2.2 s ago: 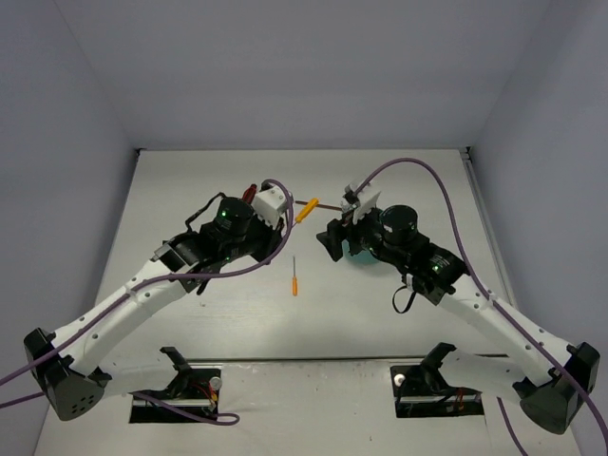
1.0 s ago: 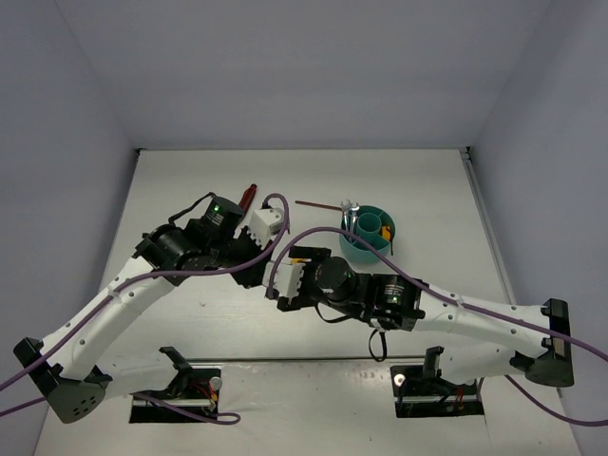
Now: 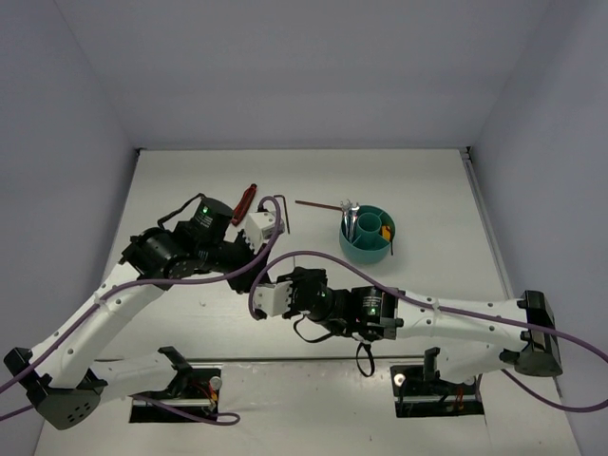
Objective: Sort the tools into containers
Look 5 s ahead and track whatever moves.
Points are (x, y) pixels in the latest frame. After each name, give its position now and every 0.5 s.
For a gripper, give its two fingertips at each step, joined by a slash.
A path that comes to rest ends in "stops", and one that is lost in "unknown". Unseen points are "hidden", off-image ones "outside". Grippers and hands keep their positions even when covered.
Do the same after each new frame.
large orange-handled screwdriver: hidden hidden hidden (385, 195) (379, 185) (365, 185) (366, 186) (354, 207) (351, 210) stops
robot's left gripper: (273, 287)/(273, 287) (248, 246)/(267, 265) (185, 205)/(223, 217) (190, 223)/(226, 233) (185, 224)/(220, 234) (185, 225)/(220, 235) (186, 226)/(221, 235) (186, 226)/(220, 235) (191, 227)/(225, 238) (187, 229)/(221, 238) (182, 229)/(216, 237)
robot's right gripper: (294, 275)/(295, 271) (302, 270)/(304, 266) (345, 234)/(348, 232) (378, 207)/(382, 206) (368, 198)/(371, 197) (359, 196)/(362, 194) (360, 198)/(363, 197) (357, 200)/(361, 198) (362, 186)/(376, 181) (307, 226)/(323, 222) (296, 269)/(308, 266)

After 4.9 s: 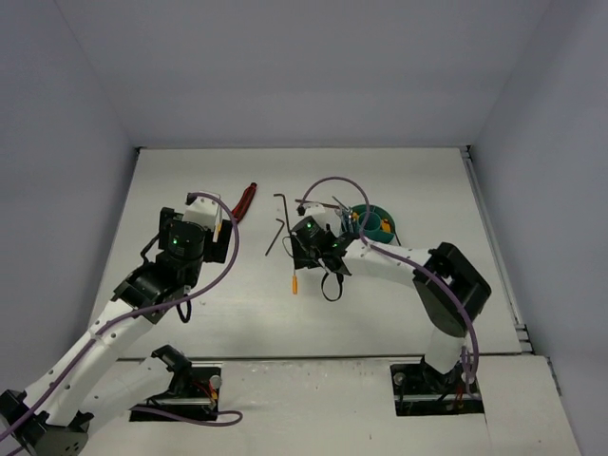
small orange-handled screwdriver: (295, 276) (295, 276) (292, 276) hidden hidden hidden hidden (359, 203) (355, 213) stops
robot's left gripper: (183, 229)/(217, 237) (180, 229)/(215, 237) (181, 230)/(215, 238) (181, 230)/(216, 238) (179, 229)/(214, 237) (178, 229)/(213, 237) (177, 229)/(212, 237) (177, 229)/(212, 237) (179, 230)/(214, 237) (194, 226)/(222, 228) (215, 234)/(232, 234)
robot's right gripper: (299, 261)/(313, 258) (287, 278)/(298, 276) (290, 279)/(291, 279) (291, 265)/(292, 265) (351, 191)/(352, 191) (357, 196)/(358, 196) (355, 202)/(355, 202) (357, 204)/(359, 202) (355, 202)/(360, 199) (360, 191)/(375, 186) (359, 220)/(374, 216)

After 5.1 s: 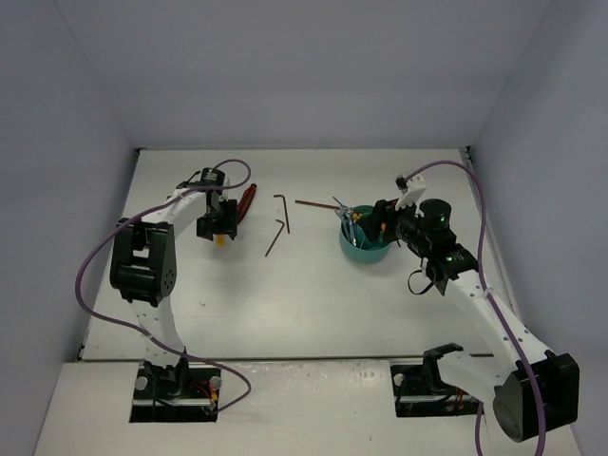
large orange-handled screwdriver: (220, 224) (223, 221) (220, 199) (248, 201) (270, 202) (272, 202) (270, 202) (308, 184) (353, 178) (359, 198) (355, 204)
robot's left gripper: (216, 240)/(232, 239) (224, 237)/(225, 237) (222, 217)/(224, 217) (262, 231)/(264, 232) (266, 227)/(268, 228) (267, 227)/(269, 228) (267, 226)/(269, 228) (241, 221)/(267, 233) (209, 231)/(236, 235) (198, 233)/(227, 237) (198, 233)/(227, 237)
robot's right gripper: (359, 220)/(374, 216) (359, 226)/(373, 222) (341, 230)/(356, 224) (287, 226)/(300, 215) (265, 227)/(277, 217) (262, 221)/(270, 214) (261, 220)/(263, 218) (296, 198)/(298, 196) (362, 183)/(365, 182) (359, 207)/(362, 206) (357, 209)/(361, 207)

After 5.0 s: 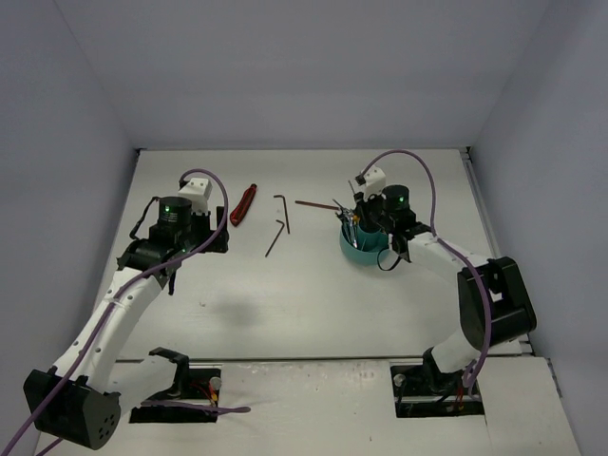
red utility knife: (243, 205) (243, 205) (243, 205) (243, 205) (242, 205) (237, 198) (245, 205) (249, 205) (257, 208) (263, 215) (266, 215)
robot's left gripper: (198, 233)/(227, 237) (199, 234)/(227, 238) (219, 211)/(245, 218) (235, 201)/(257, 210) (241, 211)/(247, 213) (236, 214)/(243, 216) (242, 214)/(250, 217) (241, 216)/(250, 220) (250, 221)/(259, 225) stops
robot's right gripper: (357, 208)/(361, 206) (355, 208)/(363, 203) (360, 193)/(380, 186) (352, 218)/(374, 209) (349, 222)/(370, 212) (330, 231)/(350, 219) (282, 202)/(303, 190) (263, 203)/(283, 191) (253, 205)/(272, 195) (256, 202)/(260, 200) (253, 204)/(259, 201)

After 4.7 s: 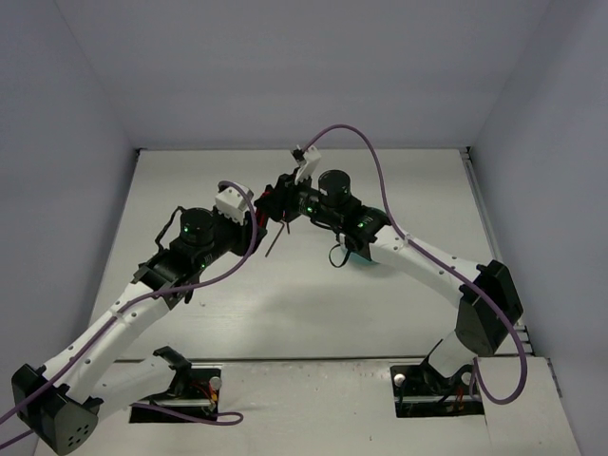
red utility knife: (262, 215) (268, 215) (299, 207) (372, 190) (377, 208) (370, 215) stops
brown hex key: (275, 237) (275, 237) (275, 237) (275, 237) (275, 237) (275, 237) (275, 237) (275, 237) (275, 239) (267, 250) (265, 254)
robot's left gripper: (255, 224)/(263, 229) (255, 222)/(263, 226) (241, 218)/(267, 230) (232, 238)/(258, 249) (231, 244)/(257, 255) (235, 247)/(260, 257) (263, 246)/(276, 250) (270, 243)/(279, 246) (276, 241)/(277, 242) (261, 267)/(261, 267) (261, 258)/(261, 258)
robot's right gripper: (254, 203)/(260, 200) (254, 203)/(256, 201) (291, 195)/(294, 194) (382, 177)/(385, 177) (375, 197)/(378, 197) (369, 205)/(372, 204) (365, 207)/(380, 205) (377, 206)/(397, 203) (379, 209)/(401, 206) (357, 212)/(379, 206) (312, 229)/(331, 223)

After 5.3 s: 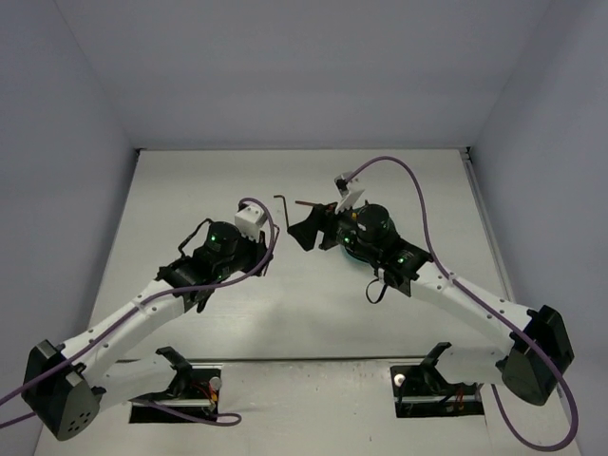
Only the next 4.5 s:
brown hex key: (272, 250) (280, 249) (280, 248) (282, 246) (309, 238) (351, 238) (387, 239) (385, 241) stops
robot's left gripper: (270, 254)/(270, 254) (279, 254)/(279, 254) (280, 254)/(280, 254) (279, 252)/(280, 253) (260, 246)/(283, 258) (253, 253)/(276, 262) (254, 254)/(277, 262) (257, 248)/(281, 254) (272, 223)/(291, 223) (277, 208)/(289, 207)
robot's right gripper: (290, 228)/(306, 222) (273, 226)/(288, 221) (275, 222)/(280, 220) (278, 220)/(278, 220) (334, 193)/(334, 193) (403, 204)/(403, 204) (396, 220)/(396, 220) (388, 221)/(393, 222) (393, 209)/(407, 213) (392, 211)/(408, 214)

